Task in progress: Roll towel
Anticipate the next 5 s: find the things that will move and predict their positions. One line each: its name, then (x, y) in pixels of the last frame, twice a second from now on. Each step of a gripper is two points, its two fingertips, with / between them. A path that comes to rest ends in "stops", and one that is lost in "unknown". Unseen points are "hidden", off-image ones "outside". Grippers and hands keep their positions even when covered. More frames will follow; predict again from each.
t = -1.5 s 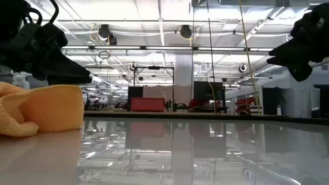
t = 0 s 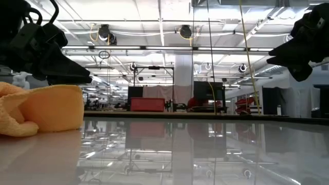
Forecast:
robot's left gripper: (91, 81)/(89, 75) (91, 81)/(89, 75) (91, 81)/(89, 75) (91, 81)/(89, 75) (91, 81)/(89, 75) (91, 81)/(89, 75) (91, 81)/(89, 75) (91, 81)/(89, 75) (92, 81)/(89, 74) (93, 79)/(91, 73) (87, 59)/(74, 50)

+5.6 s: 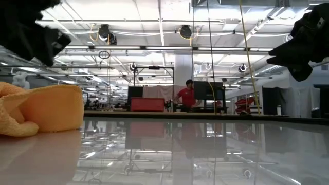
orange towel: (40, 109) (40, 109) (40, 110) (49, 108) (88, 82) (171, 74) (183, 70) (192, 65) (199, 65) (199, 68) (199, 70)
robot's left gripper: (50, 70)/(30, 64) (8, 99)/outside outside (40, 94)/(39, 94) outside outside outside outside outside outside outside
robot's right gripper: (269, 56)/(267, 62) (269, 55)/(267, 62) (269, 56)/(267, 62) (269, 56)/(267, 62) (269, 55)/(267, 61) (270, 56)/(267, 62) (266, 58)/(260, 66) (253, 66)/(247, 72) (233, 67)/(233, 70) (208, 65)/(213, 68) (200, 72)/(207, 74)

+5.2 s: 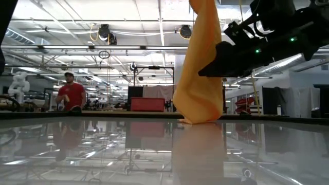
orange towel: (199, 71) (194, 78) (192, 83) (197, 83) (203, 82) (210, 81) (206, 79) (202, 78) (195, 80) (203, 65) (228, 47)
robot's left gripper: outside (185, 15)/(185, 15) (192, 27)/(192, 27) (196, 28)/(196, 28) (201, 18)/(202, 18) outside outside (180, 4)/(180, 4) (161, 17)/(161, 17) outside outside
robot's right gripper: (199, 74)/(206, 75) (209, 75)/(215, 78) (205, 44)/(211, 48) (205, 52)/(213, 53) (214, 69)/(219, 68) (218, 75)/(223, 73) (220, 83)/(223, 81) (228, 91)/(228, 91) (229, 85)/(229, 85) (246, 13)/(246, 13) outside

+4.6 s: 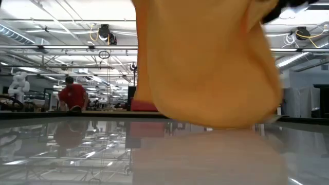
orange towel: (206, 62) (234, 44) (218, 75) (204, 98) (200, 112) (204, 119) (204, 120) (207, 120) (204, 118) (193, 110) (183, 104)
robot's left gripper: outside outside (147, 11)/(147, 12) (145, 68)/(145, 68) (147, 79)/(145, 83) (142, 78)/(136, 81) (118, 113)/(109, 121) (127, 119)/(122, 124) (126, 100)/(126, 100) (133, 72)/(133, 72) (132, 62)/(132, 62)
robot's right gripper: outside outside (279, 39)/(279, 39) (248, 77)/(248, 77) (250, 102)/(250, 102) (266, 119)/(262, 117) (262, 102)/(254, 98) (250, 82)/(243, 82) (231, 101)/(222, 98) (209, 117)/(206, 109) (215, 121)/(216, 117)

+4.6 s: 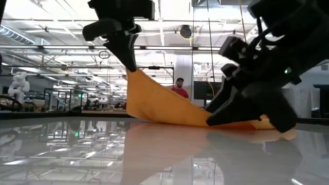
orange towel: (190, 108) (181, 103) (171, 97) (169, 98) (180, 112) (190, 122) stops
robot's left gripper: (135, 70)/(135, 70) (131, 55)/(131, 55) (114, 44)/(114, 44) (108, 44)/(108, 44) (97, 83)/(97, 83) (81, 95)/(77, 96) (58, 98)/(39, 99) (96, 72)/(88, 76) (117, 101)/(112, 106) (115, 119)/(111, 123) (114, 118)/(110, 122)
robot's right gripper: (207, 122)/(205, 113) (219, 121)/(219, 118) (236, 116)/(237, 114) (262, 110)/(262, 108) (297, 115)/(290, 112) outside/(319, 119) (318, 113)/(301, 105) (269, 88)/(262, 83) (256, 107)/(251, 102) (257, 123)/(253, 119) (248, 120)/(248, 120)

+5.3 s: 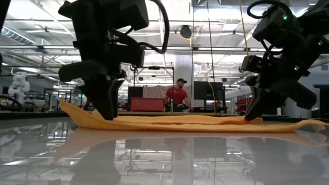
orange towel: (189, 123) (189, 123) (188, 122) (185, 118) (188, 104) (191, 114) (189, 122) (188, 123) (188, 123) (186, 123) (178, 123)
robot's left gripper: (116, 117)/(112, 120) (116, 118)/(111, 121) (114, 120)/(112, 121) (108, 104)/(108, 104) (98, 73)/(98, 73) (84, 100)/(84, 100) (76, 106)/(65, 108) (76, 94)/(57, 97) (169, 81)/(167, 83) (201, 78)/(202, 77) (205, 93)/(206, 94)
robot's right gripper: (246, 118)/(246, 118) (241, 113)/(241, 113) (242, 113)/(242, 113) (246, 113)/(246, 113) (287, 86)/(287, 86) (311, 115)/(311, 115) outside/(320, 129) outside/(308, 100) (315, 88)/(295, 94) (326, 127)/(302, 125) (308, 142)/(302, 140)

